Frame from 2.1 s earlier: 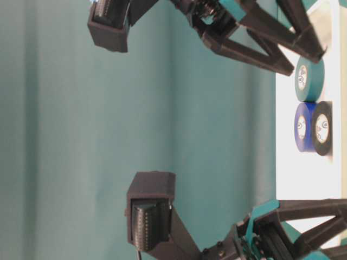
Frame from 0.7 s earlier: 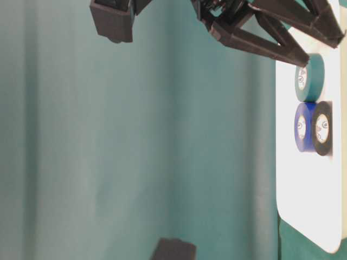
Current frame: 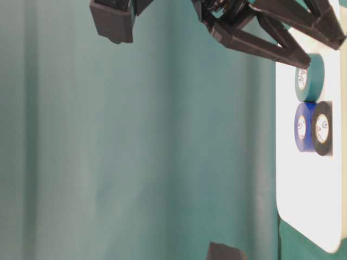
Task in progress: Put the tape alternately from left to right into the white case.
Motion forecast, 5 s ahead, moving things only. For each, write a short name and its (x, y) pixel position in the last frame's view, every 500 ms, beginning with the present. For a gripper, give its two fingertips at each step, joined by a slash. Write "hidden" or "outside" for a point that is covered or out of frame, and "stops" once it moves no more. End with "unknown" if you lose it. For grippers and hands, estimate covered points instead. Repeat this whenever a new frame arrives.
red tape roll: hidden hidden hidden hidden (325, 251) (297, 218) (306, 203) (315, 193) (329, 187) stops
robot's left gripper: outside outside outside outside (315, 249)/(317, 251) (282, 208)/(283, 209) (289, 184)/(291, 185) (300, 182)/(302, 183) (292, 180)/(304, 183) (288, 177)/(315, 184) (280, 172)/(310, 184)

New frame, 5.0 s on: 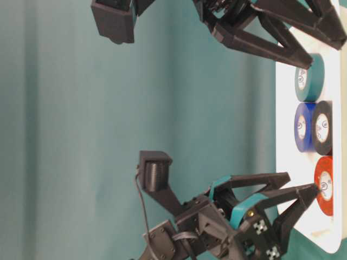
robot's left gripper: (281, 172)/(309, 184) (303, 177)/(341, 202) (331, 212)/outside (337, 218)/outside (340, 222)/outside (339, 219)/outside (340, 221)/outside (341, 221)/outside (344, 224)/outside stops
robot's right gripper: (333, 45)/(304, 65) (334, 45)/(305, 65) (335, 43)/(306, 65) (340, 39)/(309, 63) outside/(318, 54) outside outside outside outside outside (314, 32)/(309, 34)

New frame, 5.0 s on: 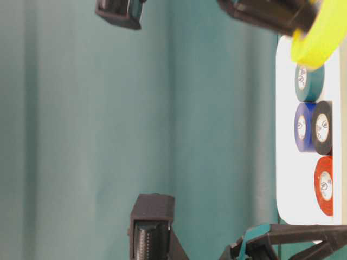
yellow tape roll: (321, 28) (290, 49) (305, 63) (308, 64) (325, 67) (331, 67) stops
robot's left gripper: (345, 225)/outside (346, 227)/outside (346, 227)/outside (346, 226)/outside (346, 226)/outside outside outside outside outside outside outside
robot's right gripper: (310, 35)/(306, 37) (281, 56)/(277, 52) (294, 69)/(290, 64) (301, 71)/(297, 65) (306, 76)/(292, 61) (296, 78)/(285, 65) (286, 67)/(273, 62) (318, 32)/(297, 43) (343, 7)/(315, 29) (346, 4)/(317, 27) (346, 4)/(317, 27)

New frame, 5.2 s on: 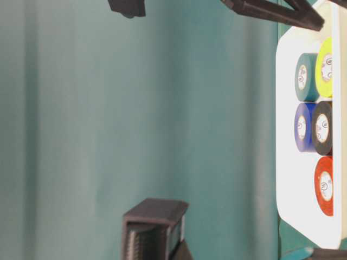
white tape roll: hidden hidden hidden hidden hidden hidden (317, 199) (288, 186) (285, 183) (291, 183) (299, 182)
robot's left gripper: outside outside outside outside outside outside (315, 198)/(318, 199) (268, 180)/(270, 180) (265, 182)/(266, 181) (274, 182)/(276, 181) (267, 184)/(281, 176)
robot's right gripper: (346, 4)/(317, 27) outside/(322, 22) stops

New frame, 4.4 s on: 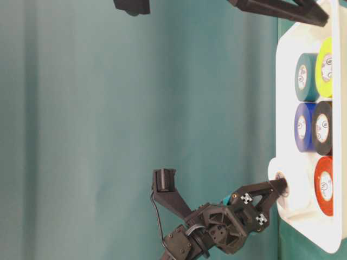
white tape roll: (289, 184) (297, 182) (303, 181) stops
robot's left gripper: (273, 182)/(275, 181) (267, 183)/(281, 176) (267, 183)/(281, 175) (263, 185)/(280, 184) (281, 194)/(303, 205) (309, 210)/(336, 230) (321, 221)/outside (310, 231)/(335, 255) outside outside outside
robot's right gripper: outside/(322, 22) outside/(321, 22) outside/(321, 23) outside/(321, 23) outside/(321, 23) outside/(321, 23) outside/(325, 22) (345, 0)/(317, 23) outside/(290, 9) outside outside

